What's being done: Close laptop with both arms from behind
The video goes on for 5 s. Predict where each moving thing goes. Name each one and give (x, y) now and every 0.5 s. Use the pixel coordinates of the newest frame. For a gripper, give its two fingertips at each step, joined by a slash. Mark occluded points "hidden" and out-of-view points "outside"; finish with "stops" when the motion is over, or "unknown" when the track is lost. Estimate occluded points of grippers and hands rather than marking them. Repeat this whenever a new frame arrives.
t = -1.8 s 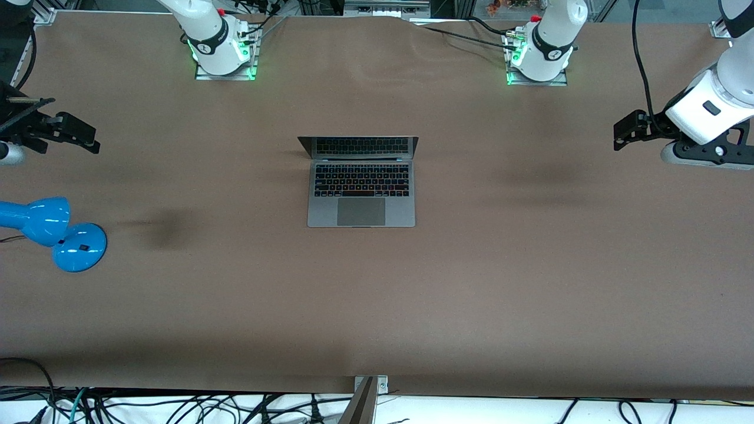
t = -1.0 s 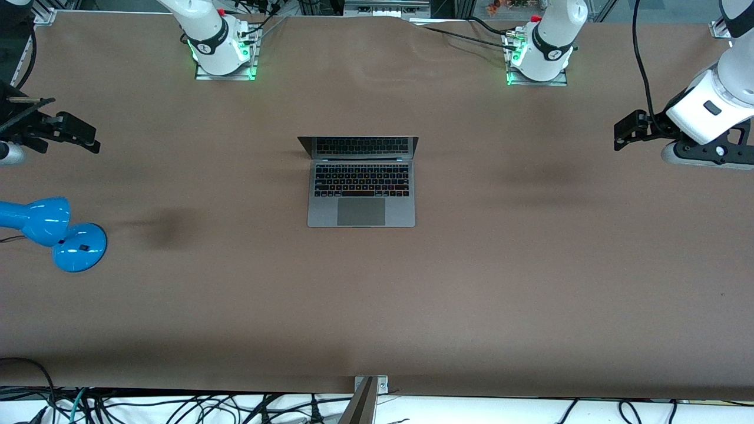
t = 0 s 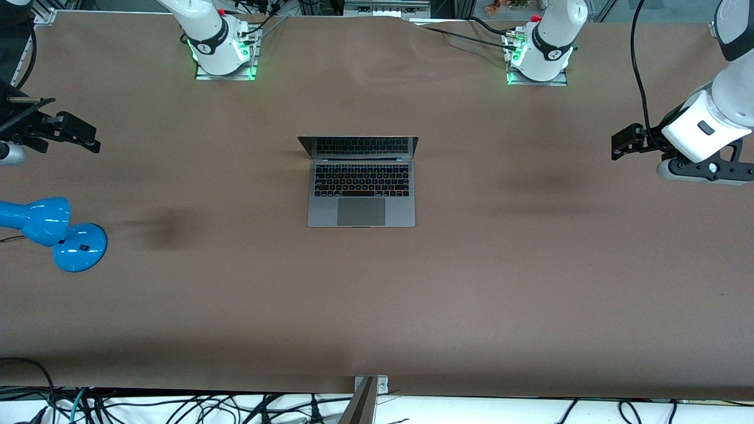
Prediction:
robot's left gripper: (614, 155)/(661, 159) (612, 157)/(659, 161) (609, 149)/(651, 153) (585, 142)/(628, 143) (511, 123)/(553, 123) (443, 107)/(482, 102) (409, 104)/(438, 101) (404, 106)/(406, 106) (405, 117)/(405, 117) (402, 127)/(403, 127) (404, 138)/(404, 138)
robot's right gripper: (49, 149)/(96, 149) (49, 149)/(96, 148) (49, 148)/(96, 148) (97, 145)/(142, 140) (164, 127)/(206, 115) (195, 119)/(234, 109) (247, 109)/(284, 106) (282, 104)/(310, 103) (306, 109)/(307, 109) (308, 111)/(309, 111) (317, 125)/(318, 125)

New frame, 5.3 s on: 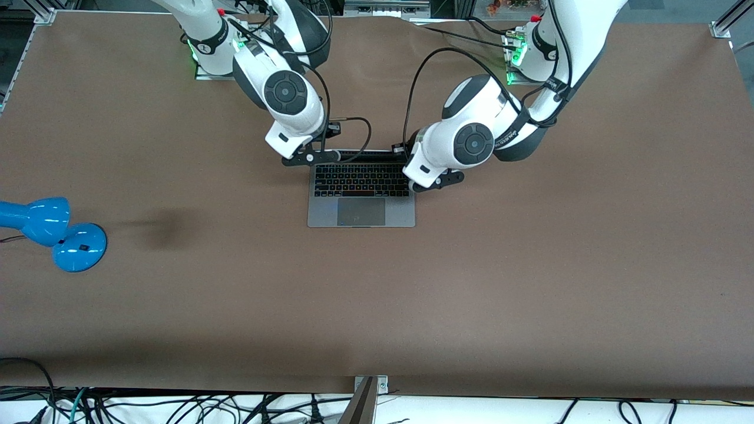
robot's left gripper: (405, 145)/(405, 145) (407, 160)/(407, 160) (413, 174)/(413, 173) (410, 185)/(410, 185) (406, 193)/(406, 193) (403, 200)/(403, 200) (401, 202)/(404, 201) (396, 215)/(418, 206) (410, 223)/(439, 211) (467, 210)/(503, 200) (528, 185)/(567, 181)
robot's right gripper: (320, 139)/(320, 139) (326, 162)/(326, 162) (325, 180)/(326, 180) (324, 192)/(324, 192) (328, 204)/(329, 204) (330, 213)/(330, 213) (330, 219)/(332, 219) (301, 227)/(326, 229) (233, 217)/(266, 227) (167, 223)/(204, 229) (64, 204)/(108, 204)

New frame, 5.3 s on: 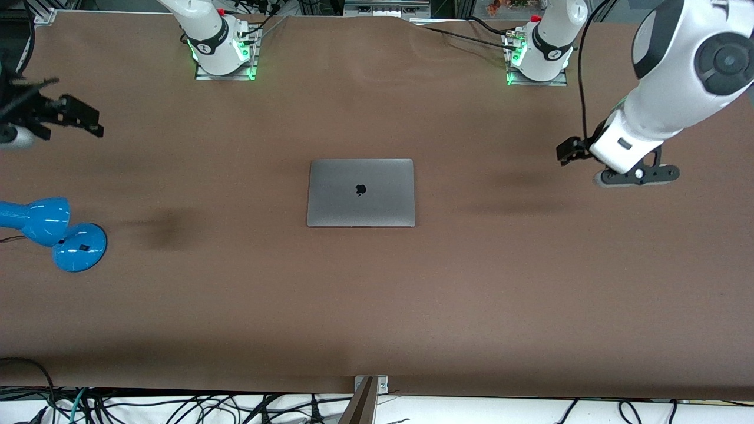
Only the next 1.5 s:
robot's left gripper: (562, 162)/(605, 159) (612, 125)/(659, 126) (604, 117)/(653, 121) (601, 126)/(649, 131)
robot's right gripper: (52, 136)/(100, 134) (56, 138)/(102, 140) (58, 147)/(105, 149) (60, 149)/(106, 151)

